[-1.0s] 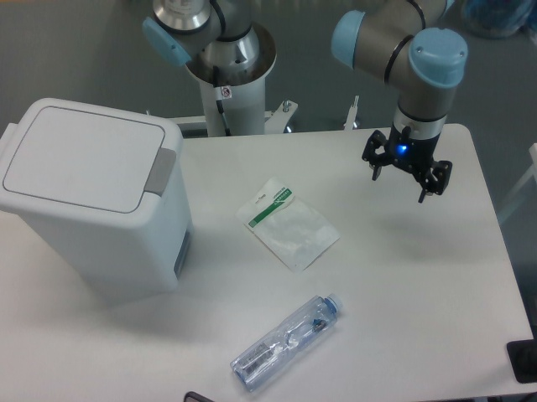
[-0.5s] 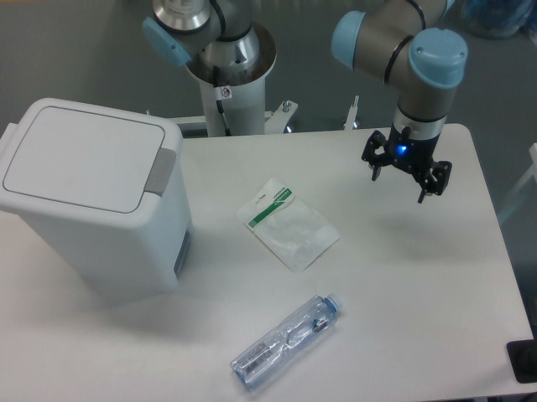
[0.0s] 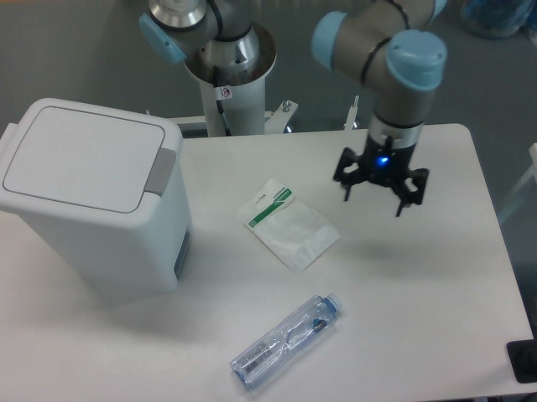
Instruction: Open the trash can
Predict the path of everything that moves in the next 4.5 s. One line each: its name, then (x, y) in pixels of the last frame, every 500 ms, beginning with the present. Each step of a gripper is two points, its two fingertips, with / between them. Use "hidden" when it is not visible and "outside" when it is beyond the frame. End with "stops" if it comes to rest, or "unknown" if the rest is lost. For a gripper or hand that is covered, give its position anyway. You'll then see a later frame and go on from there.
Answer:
white trash can lid: (84, 158) (84, 158) (84, 158) (84, 158) (81, 154) (78, 150) (68, 143) (32, 125) (12, 115) (12, 115)
gripper: (400, 209)/(352, 197) (330, 229)/(276, 221) (282, 235)/(224, 221) (242, 183)/(184, 165) (229, 184)/(172, 165) (227, 188)/(170, 171) (225, 190)/(170, 172) (228, 190)/(170, 172) (283, 232)/(220, 218) (325, 302)/(263, 288)

